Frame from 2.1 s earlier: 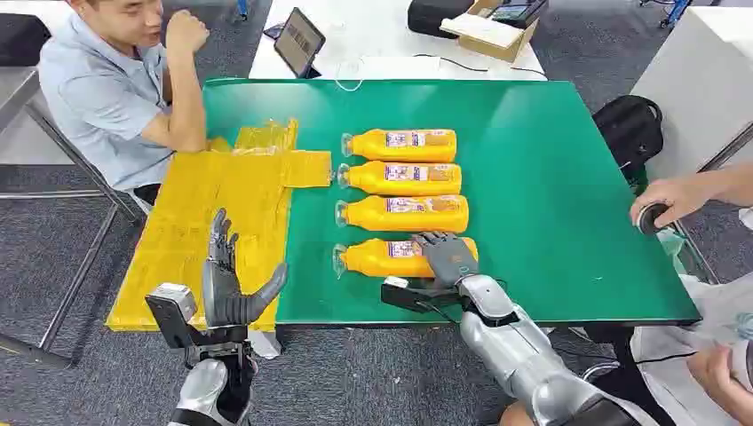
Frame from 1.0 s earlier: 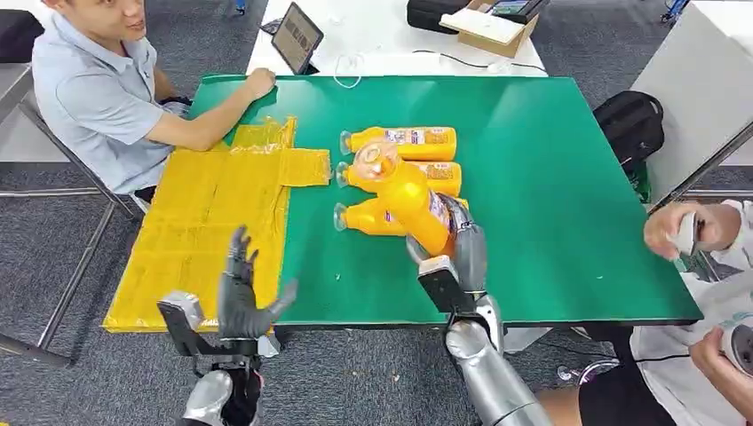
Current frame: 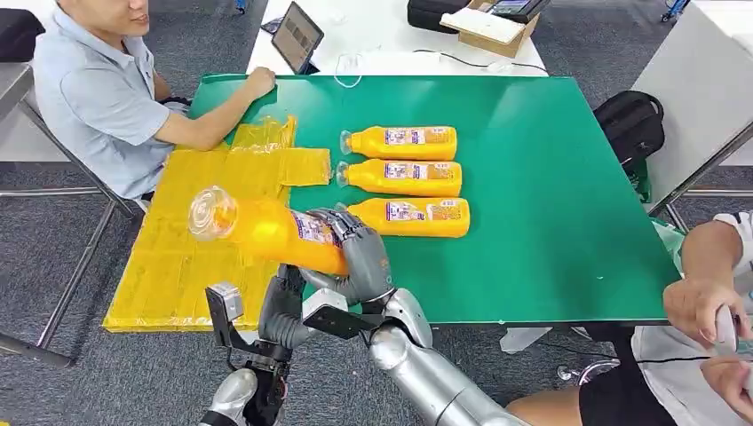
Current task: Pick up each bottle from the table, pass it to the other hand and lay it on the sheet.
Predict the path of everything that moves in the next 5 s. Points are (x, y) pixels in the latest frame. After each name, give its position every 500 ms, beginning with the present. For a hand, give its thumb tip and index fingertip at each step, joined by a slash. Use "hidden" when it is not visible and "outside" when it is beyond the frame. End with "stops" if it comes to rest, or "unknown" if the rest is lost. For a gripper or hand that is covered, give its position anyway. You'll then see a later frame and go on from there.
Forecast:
orange detergent bottle: (278, 234) (264, 235) (265, 240) (272, 245) (303, 245) (318, 235) (323, 247) (334, 257) (330, 253) (300, 251) (271, 266)
white and black VR controller: (726, 331) (731, 337) (712, 290) (696, 249) (687, 236) (675, 257) (664, 252) (659, 260) (676, 296) (698, 342) (707, 362)
white and black VR controller: (749, 384) (749, 386) (745, 383) (737, 381) (718, 378) hidden hidden hidden hidden hidden hidden
left robot hand: (335, 302)/(296, 239) (324, 301)/(286, 240) (323, 304)/(285, 241) (320, 301)/(279, 238) (312, 280)/(257, 228) (321, 286)/(273, 230) (322, 294)/(279, 234) (317, 297)/(274, 232) (326, 307)/(286, 237) (326, 303)/(288, 239) (321, 293)/(287, 222)
right robot hand: (302, 272)/(311, 212) (288, 274)/(296, 214) (290, 277)/(298, 218) (297, 280)/(304, 223) (322, 282)/(329, 227) (331, 273)/(346, 218) (333, 283)/(347, 229) (344, 293)/(357, 240) (340, 290)/(353, 237) (324, 289)/(330, 233) (303, 310)/(305, 244)
operator's right human hand: (745, 330)/(711, 340) (748, 339)/(717, 349) (731, 294)/(700, 306) (715, 254)/(685, 267) (706, 241)/(674, 256) (694, 260)/(664, 277) (681, 256)/(653, 271) (675, 263)/(648, 279) (691, 301)/(660, 314) (714, 348)/(683, 354) (720, 363)/(690, 375)
operator's left human hand with red bracelet: (739, 365)/(731, 398) (741, 367)/(731, 398) (728, 370)/(717, 401) (721, 372)/(703, 396) (737, 366)/(699, 370) (747, 362)/(739, 392) (748, 365)/(741, 394) (748, 356)/(741, 381) (748, 349)/(740, 370) (746, 349)/(732, 361) (744, 351)/(726, 363)

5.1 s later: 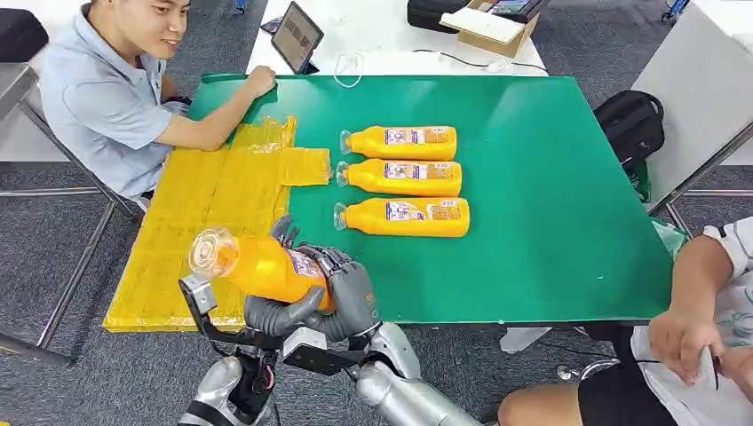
orange detergent bottle: (266, 269) (264, 272) (255, 269) (255, 253) (270, 217) (262, 226) (248, 248) (246, 257) stops
orange detergent bottle: (405, 218) (405, 218) (405, 218) (405, 218) (405, 218) (405, 218) (405, 218) (405, 218) (407, 222) (415, 242) (415, 258)
white and black VR controller: (708, 365) (707, 302) (723, 258) (732, 224) (732, 207) (727, 205) (721, 208) (716, 206) (705, 197) (668, 177) (642, 193)
white and black VR controller: hidden hidden hidden (701, 384) (607, 332) (592, 321) (598, 320) (655, 308) (719, 302) hidden hidden
left robot hand: (320, 291)/(287, 218) (316, 291)/(285, 219) (297, 283)/(271, 234) (285, 268)/(264, 229) (284, 244)/(266, 195) (266, 254)/(262, 201) (243, 274)/(256, 217) (253, 265)/(263, 202) (264, 237)/(257, 170) (256, 210)/(217, 137) (244, 231)/(181, 159)
right robot hand: (299, 315)/(300, 247) (295, 315)/(293, 248) (289, 350)/(291, 264) (300, 365)/(312, 259) (339, 349)/(370, 226) (356, 336)/(386, 223) (368, 324)/(393, 228) (372, 318)/(392, 231) (369, 319)/(386, 235) (373, 312)/(389, 233) (407, 275)/(433, 215)
human hand of helper in grey shirt on the left: (258, 69)/(274, 74) (258, 69)/(274, 74) (258, 69)/(274, 74) (258, 69)/(274, 74) (258, 69)/(274, 74) (258, 70)/(275, 75) (259, 70)/(275, 75) (269, 74)/(284, 74) (297, 106)/(310, 105) (355, 223)/(364, 241) (361, 233)/(358, 264)
operator's right human hand: (720, 365)/(691, 378) (727, 306)/(692, 319) (730, 250)/(699, 271) (733, 210)/(705, 234) (736, 194)/(709, 214) (733, 202)/(702, 213) (729, 217)/(693, 218) (725, 218)/(687, 215) (714, 209)/(679, 201) (674, 185)/(649, 171) (645, 202)/(622, 187)
operator's left human hand with red bracelet: (744, 352)/(725, 364) (745, 373)/(718, 378) (732, 389)/(703, 397) (691, 378)/(662, 387) (608, 325)/(581, 335) (601, 312)/(569, 323) (613, 309)/(574, 322) (667, 297)/(628, 306) (724, 293)/(689, 298) outside outside

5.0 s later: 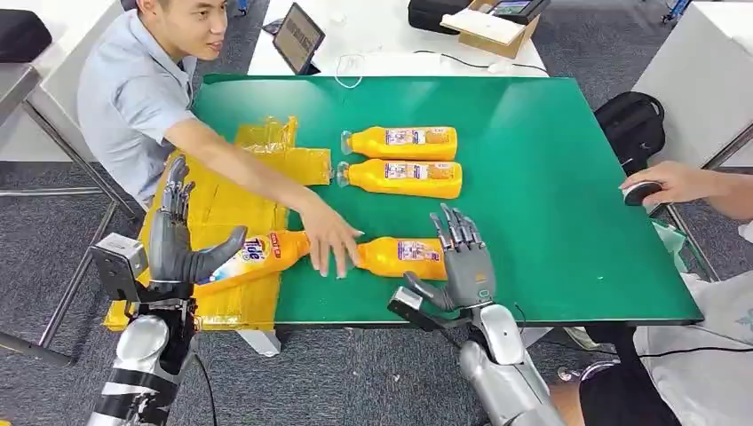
orange detergent bottle: (245, 260) (239, 220) (236, 133) (239, 120) stops
orange detergent bottle: (415, 258) (416, 260) (417, 258) (420, 251) (410, 245) (402, 224) (353, 230) (274, 271) (261, 268) (241, 258) (245, 250)
white and black VR controller: (642, 193) (635, 195) (619, 194) (620, 194) (646, 176) (680, 213) (704, 288) (704, 323) (699, 288) (713, 213) (710, 197)
white and black VR controller: hidden hidden hidden hidden hidden hidden hidden hidden hidden (726, 388) (685, 363)
left robot hand: (244, 231)/(181, 159) (248, 237)/(188, 165) (255, 240)/(199, 165) (263, 243)/(211, 166) (263, 242)/(214, 167) (294, 286)/(249, 208) (326, 322)/(288, 241) (326, 308)/(294, 225) (312, 293)/(283, 226) (284, 273)/(258, 235) (270, 268)/(253, 230)
right robot hand: (407, 275)/(433, 215) (412, 284)/(440, 237) (418, 283)/(443, 234) (427, 277)/(448, 231) (426, 271)/(440, 231) (412, 262)/(439, 224) (361, 278)/(391, 229) (303, 314)/(308, 249) (306, 322)/(310, 251) (315, 340)/(327, 256) (336, 331)/(355, 245)
human hand of helper in grey shirt on the left: (361, 233)/(358, 264) (285, 202)/(288, 237) (279, 120)/(287, 141) (188, 136)/(198, 153) (157, 157)/(156, 170) (178, 155)/(169, 167) (179, 154)/(169, 165) (178, 153)/(168, 165) (176, 152)/(169, 164) stops
operator's right human hand: (645, 202)/(622, 187) (635, 205)/(614, 192) (617, 205)/(601, 190) (620, 204)/(602, 192) (654, 187)/(627, 182) (695, 221)/(663, 227) (723, 293)/(689, 301) (725, 332)/(690, 330) (717, 302)/(682, 291) (722, 229)/(685, 214) (720, 212)/(683, 199)
operator's left human hand with red bracelet: outside outside outside outside outside outside outside outside outside (744, 375)/(697, 388) (701, 350)/(657, 363)

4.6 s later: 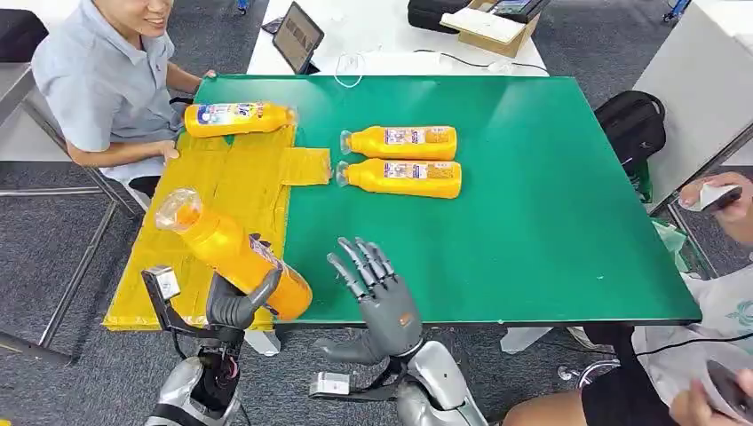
orange detergent bottle: (238, 257) (247, 248) (256, 239) (263, 237) (262, 240) (257, 243) (239, 215) (226, 179) (228, 155) stops
orange detergent bottle: (401, 179) (401, 179) (401, 179) (401, 179) (401, 179) (419, 241) (422, 252) (421, 247) (421, 245) (407, 235) (417, 221)
orange detergent bottle: (401, 144) (401, 144) (401, 144) (401, 144) (401, 144) (401, 144) (401, 144) (401, 144) (401, 144) (398, 145) (413, 158)
white and black VR controller: (715, 198) (709, 197) (703, 196) (693, 194) (684, 187) (638, 177) (610, 192) (595, 203) (592, 207) (625, 192) (659, 198)
white and black VR controller: (726, 388) (675, 357) (625, 325) (632, 290) hidden hidden hidden hidden hidden hidden hidden
left robot hand: (279, 269)/(253, 237) (268, 267)/(253, 228) (257, 265)/(253, 220) (256, 268)/(261, 213) (294, 258)/(284, 193) (275, 213)/(203, 139) (267, 218)/(181, 149) (273, 230)/(191, 165) (286, 233)/(209, 162) (310, 245)/(256, 162) (322, 273)/(280, 199)
right robot hand: (316, 344)/(331, 257) (341, 327)/(361, 243) (366, 311)/(392, 228) (384, 302)/(413, 222) (389, 304)/(417, 226) (376, 310)/(391, 236) (403, 293)/(417, 226) (428, 275)/(445, 216) (429, 268)/(452, 217) (430, 271)/(443, 224) (423, 273)/(448, 237)
human hand of helper in grey shirt on the left: (174, 145)/(177, 157) (175, 147)/(172, 160) (175, 150)/(168, 163) (190, 125)/(192, 139) (325, 153)/(326, 172) (365, 225)/(368, 246) (315, 210)/(320, 230) (263, 166)/(271, 186) (195, 172)/(194, 199) (263, 134)/(264, 159) (351, 143)/(344, 165)
operator's right human hand: (722, 214)/(686, 199) (719, 212)/(683, 198) (715, 210)/(680, 198) (710, 208)/(673, 197) (698, 201)/(663, 191) (641, 189)/(619, 175) (610, 205)/(591, 190) (595, 216)/(577, 202) (592, 215)/(576, 204) (629, 185)/(608, 193) (666, 185)/(642, 207)
operator's left human hand with red bracelet: (744, 375)/(697, 388) (690, 343)/(648, 357) (637, 311)/(599, 325) (647, 277)/(605, 284) (734, 290)/(714, 300) outside outside outside outside (747, 331)/(730, 340) (749, 325)/(736, 333)

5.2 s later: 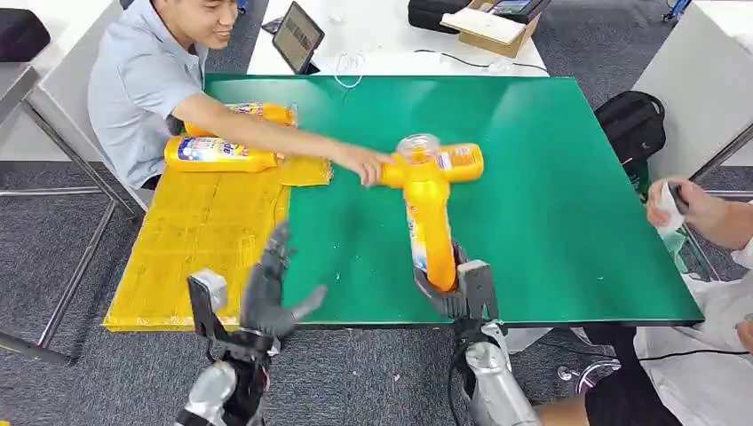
orange detergent bottle: (428, 214) (345, 240) (315, 260) (310, 261) (295, 235) (247, 204) (211, 184) (248, 205) (253, 230) (258, 246) (266, 247)
orange detergent bottle: (425, 166) (421, 245) stops
white and black VR controller: (672, 206) (693, 287) (698, 302) (694, 297) (706, 257) (705, 230) (702, 228) (696, 230) stops
white and black VR controller: hidden hidden hidden hidden (738, 361) (678, 352) (611, 284) (578, 279) (568, 295) (592, 299) (722, 297)
left robot hand: (324, 290)/(284, 224) (351, 315)/(318, 241) (347, 300)/(308, 232) (344, 289)/(319, 217) (324, 257)/(319, 212) (274, 217)/(248, 191) (231, 205)/(204, 173) (250, 235)/(248, 179) (253, 258)/(258, 205) (258, 273)/(272, 213) (284, 271)/(291, 211)
right robot hand: (418, 274)/(454, 244) (355, 299)/(382, 249) (345, 314)/(354, 258) (338, 314)/(348, 256) (318, 306)/(347, 233) (301, 301)/(331, 223) (324, 299)/(354, 218) (341, 295)/(363, 217) (332, 305)/(351, 224) (326, 311)/(346, 228) (334, 309)/(353, 228)
human hand of helper in grey shirt on the left: (392, 159)/(379, 180) (384, 231)/(372, 245) (293, 101)/(297, 114) (154, 81)/(156, 96) (184, 115)/(185, 127) (184, 114)/(185, 127) (182, 88)/(187, 101) (186, 58)/(196, 74) (211, 79)/(220, 96) (264, 117)/(275, 136) (181, 134)/(185, 149)
operator's right human hand: (681, 193)/(655, 219) (706, 287)/(681, 305) (717, 305)/(685, 316) (713, 300)/(679, 310) (720, 255)/(684, 269) (717, 243)/(679, 237) (715, 241)/(678, 235) (710, 240)/(673, 237) stops
operator's left human hand with red bracelet: (751, 321)/(740, 328) outside (751, 304)/(741, 312) (743, 301)/(725, 309) (724, 339)/(697, 357) (695, 345)/(643, 347) (632, 282)/(589, 285) (590, 275)/(556, 281) (579, 287)/(547, 297) (605, 285)/(567, 301) (744, 291)/(687, 290)

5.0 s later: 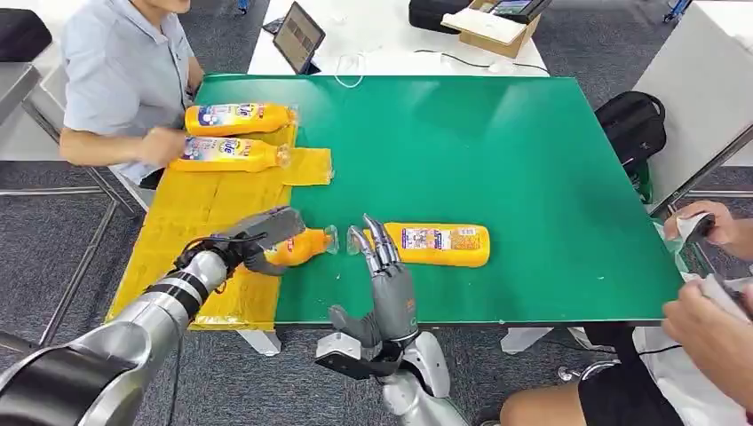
orange detergent bottle: (266, 247) (261, 245) (247, 225) (233, 205) (221, 189) stops
orange detergent bottle: (421, 244) (421, 244) (421, 244) (421, 244) (421, 244) (421, 244) (421, 244) (421, 243) (418, 241) (404, 242) (380, 241)
white and black VR controller: (694, 229) (699, 195) (664, 194) (629, 193) (599, 193) (589, 200) (579, 207) (573, 214) (590, 215) (616, 203) (640, 184)
left robot hand: (284, 271)/(291, 211) (291, 238)/(282, 166) (281, 237)/(254, 164) (272, 237)/(225, 163) (266, 236)/(205, 160) (275, 233)/(219, 155) (284, 230)/(233, 150) (292, 227)/(246, 146) (296, 227)/(252, 144) (291, 222)/(245, 145) (265, 228)/(205, 169)
right robot hand: (334, 309)/(353, 228) (349, 311)/(368, 229) (376, 296)/(398, 224) (403, 280)/(427, 218) (425, 268)/(451, 213) (429, 265)/(452, 216) (433, 263)/(453, 218) (436, 261)/(455, 220) (437, 263)/(455, 222) (430, 267)/(441, 225) (413, 280)/(419, 232)
human hand of helper in grey shirt on the left: (181, 134)/(185, 149) (194, 224)/(195, 245) (190, 185)/(192, 203) (187, 145)/(188, 161) (184, 114)/(185, 127) (184, 115)/(185, 127) (185, 115)/(186, 127) (185, 113)/(187, 124) (184, 101)/(190, 112) (187, 99)/(193, 108) (193, 105)/(191, 115)
operator's right human hand: (706, 238)/(669, 233) (709, 209)/(676, 198) (672, 208)/(643, 194) (634, 206)/(610, 191) (602, 206)/(582, 190) (592, 212)/(572, 198) (582, 219)/(562, 206) (577, 224)/(557, 214) (595, 225)/(575, 217) (624, 208)/(601, 208) (648, 178)/(624, 194)
operator's left human hand with red bracelet: (744, 291)/(687, 290) (751, 312)/(740, 326) outside outside outside outside outside outside outside outside outside

